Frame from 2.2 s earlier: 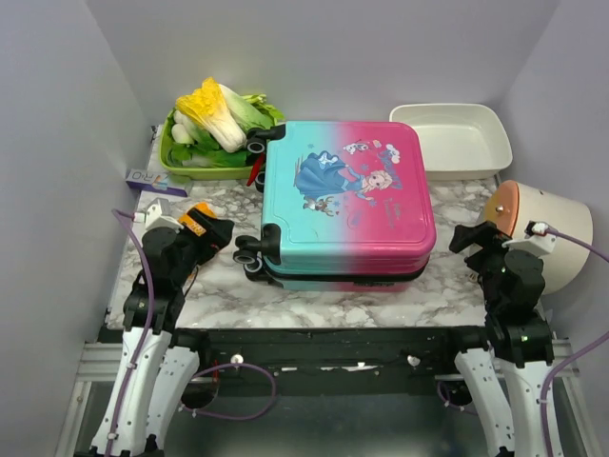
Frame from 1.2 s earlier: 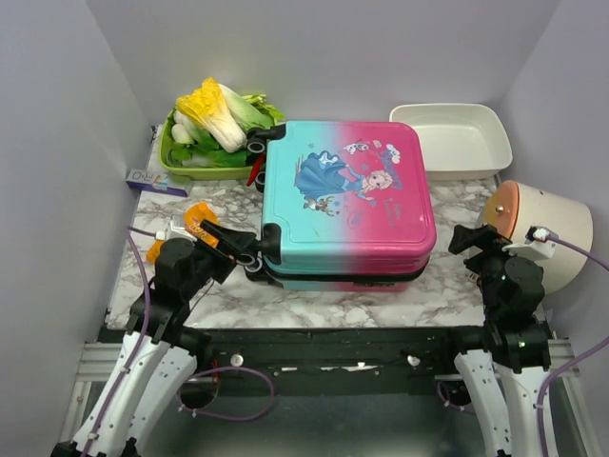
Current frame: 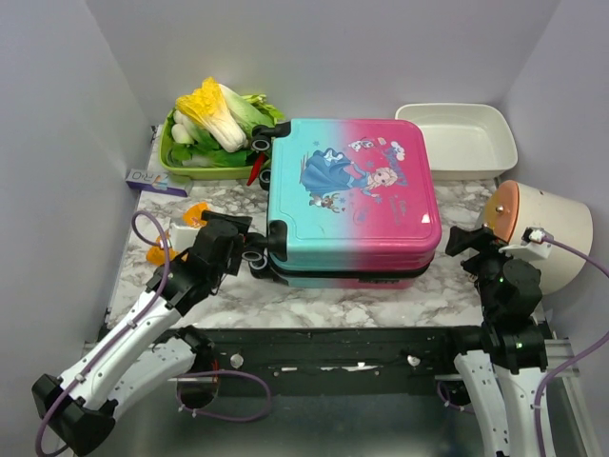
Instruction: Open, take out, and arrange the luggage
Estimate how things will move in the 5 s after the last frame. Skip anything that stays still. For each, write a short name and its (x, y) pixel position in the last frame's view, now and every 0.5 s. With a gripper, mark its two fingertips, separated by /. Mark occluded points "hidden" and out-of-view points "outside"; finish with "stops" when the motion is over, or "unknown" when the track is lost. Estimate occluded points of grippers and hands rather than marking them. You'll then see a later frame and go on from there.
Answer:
pink and teal suitcase: (349, 201) (349, 201) (349, 201) (349, 201) (349, 201) (349, 201) (349, 201) (328, 212) (311, 221) (304, 223) (305, 211)
robot's left gripper: (241, 248)/(249, 219) (251, 254)/(260, 227) (244, 251)/(252, 227) (215, 235)/(231, 208) (243, 244)/(259, 219) (248, 249)/(256, 222) (260, 243)/(262, 228) (235, 242)/(239, 225) (183, 228)/(189, 211) (183, 199)/(192, 185) (191, 169)/(202, 157)
robot's right gripper: (457, 226)/(485, 243) (456, 226)/(484, 243) (457, 226)/(484, 243) (442, 226)/(470, 237) (440, 226)/(469, 237) (440, 226)/(469, 237) (441, 225)/(470, 237) (442, 225)/(471, 237) (426, 226)/(454, 232) (403, 218)/(432, 203) (401, 234)/(426, 206)

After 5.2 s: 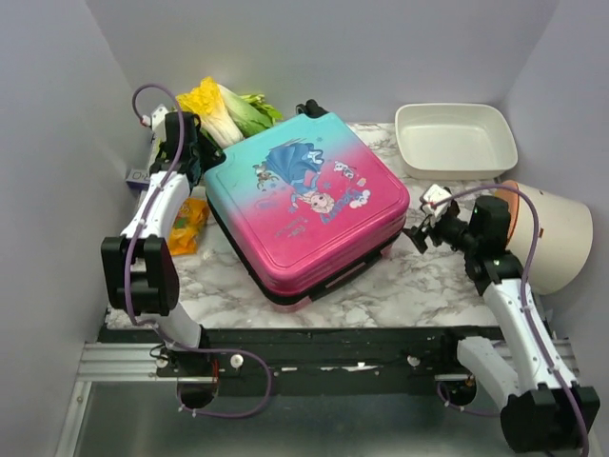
robot's left gripper: (195, 155)/(206, 144) (199, 142)/(213, 133) (199, 141)/(212, 133) (197, 140)/(211, 132) (197, 140)/(211, 132) (197, 140)/(211, 132) (196, 139)/(210, 132) (195, 139)/(208, 130) (180, 124)/(206, 105) (201, 173)/(232, 159) (218, 239)/(244, 225)
robot's right gripper: (403, 228)/(424, 203) (415, 231)/(430, 211) (408, 226)/(415, 208) (408, 223)/(410, 209) (401, 224)/(402, 210) (397, 225)/(397, 217) (396, 223)/(396, 223) (395, 235)/(395, 235) stops

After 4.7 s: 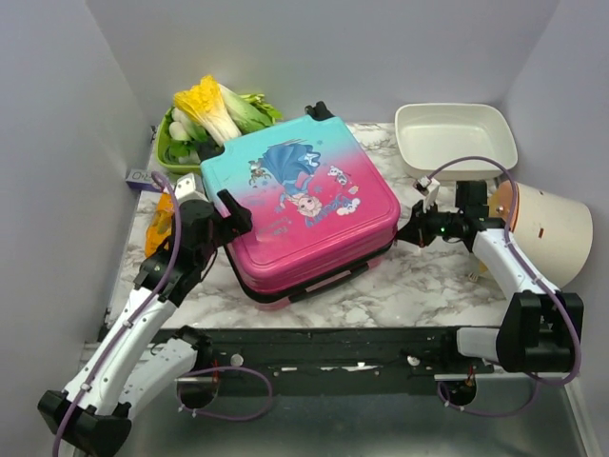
robot's left gripper: (217, 223)/(246, 210) (229, 232)/(254, 219) (225, 226)/(250, 211) (223, 221)/(250, 208) (222, 218)/(250, 206) (218, 218)/(247, 206) stops
robot's right gripper: (395, 235)/(395, 235) (395, 235)/(395, 235) (400, 235)/(400, 235) (398, 239)/(411, 228) (390, 246)/(399, 232) (385, 246)/(389, 232) (383, 245)/(385, 234) (382, 248)/(389, 233) (381, 247)/(386, 231) (385, 238)/(385, 238) (386, 246)/(386, 246)

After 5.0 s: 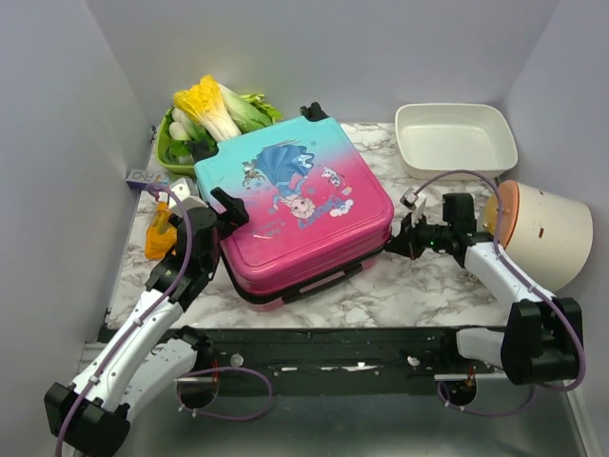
pink and teal suitcase: (293, 208) (297, 212) (304, 216) (304, 218) (302, 219) (302, 218) (310, 215) (310, 215) (303, 209) (296, 202) (292, 204)
robot's left gripper: (214, 217)/(242, 201) (214, 218)/(239, 200) (218, 217)/(243, 200) (219, 216)/(243, 199) (214, 224)/(241, 213) (223, 258)/(246, 248) (235, 233)/(253, 221) (232, 228)/(254, 211) (237, 239)/(263, 227) (235, 257)/(261, 249) (231, 260)/(255, 253)
robot's right gripper: (386, 246)/(386, 246) (390, 261)/(390, 261) (395, 263)/(395, 263) (397, 276)/(397, 276) (395, 270)/(395, 270) (389, 280)/(389, 280) (393, 274)/(393, 274) (391, 276)/(391, 276) (414, 260)/(414, 260) (405, 230)/(405, 230) (389, 245)/(389, 245)

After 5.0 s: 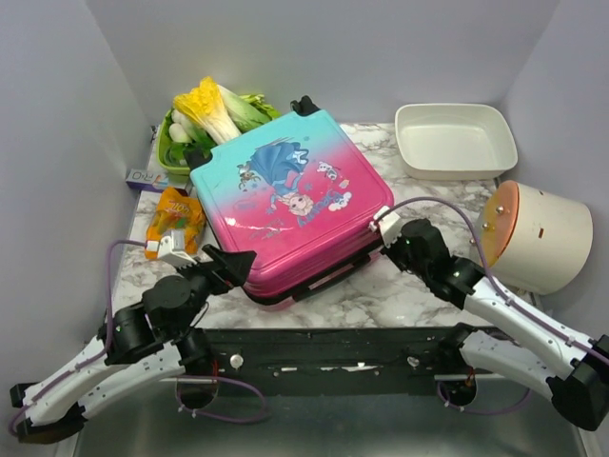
pink and teal suitcase: (292, 204) (290, 215) (311, 205) (318, 201) (327, 197) (333, 194) (333, 194) (333, 193) (327, 192) (320, 184) (316, 182)
green basket of vegetables: (213, 136) (213, 136) (214, 138) (214, 138) (214, 138) (214, 138) (214, 138) (214, 138) (211, 138) (196, 139) (189, 140)
robot's left gripper: (231, 260)/(255, 253) (229, 268)/(253, 259) (255, 253)/(279, 244) (265, 251)/(288, 243) (242, 239)/(268, 230) (226, 179)/(261, 170) (240, 128)/(270, 125) (255, 149)/(282, 149) (240, 183)/(268, 185) (240, 206)/(269, 203) (246, 225)/(275, 222)
robot's right gripper: (389, 244)/(389, 244) (380, 268)/(380, 268) (352, 280)/(352, 280) (315, 301)/(315, 301) (343, 291)/(343, 291) (364, 282)/(364, 282) (368, 283)/(368, 283) (369, 283)/(369, 283) (385, 274)/(385, 274) (404, 242)/(404, 242) (401, 234)/(401, 234)

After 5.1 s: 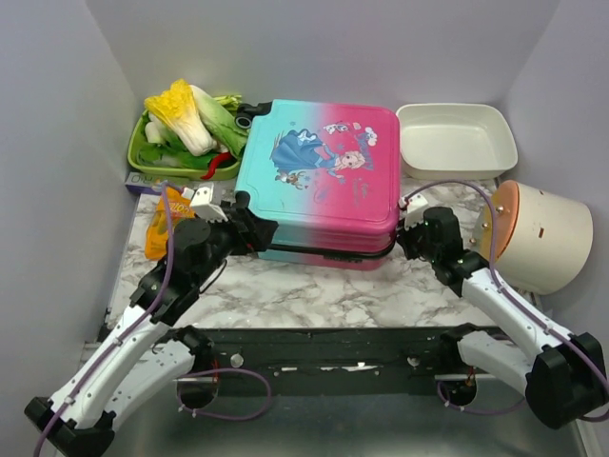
pink and teal suitcase: (315, 182) (315, 182) (314, 181) (314, 181) (313, 181) (313, 181) (313, 181) (313, 181) (314, 181) (326, 183) (348, 189)
robot's left gripper: (249, 225)/(277, 223) (307, 261)/(331, 269) (356, 246)/(382, 258) (375, 242)/(402, 254) (375, 244)/(401, 256) (258, 227)/(290, 221) (182, 219)/(206, 194) (200, 213)/(222, 188) (209, 201)/(219, 186) (224, 207)/(234, 193) (271, 238)/(281, 226)
robot's right gripper: (399, 237)/(399, 237) (398, 236)/(398, 236) (396, 247)/(396, 247) (387, 261)/(387, 261) (361, 266)/(361, 266) (361, 262)/(361, 262) (362, 262)/(362, 262) (364, 262)/(364, 262) (365, 262)/(365, 262) (338, 264)/(338, 264) (326, 278)/(326, 278)

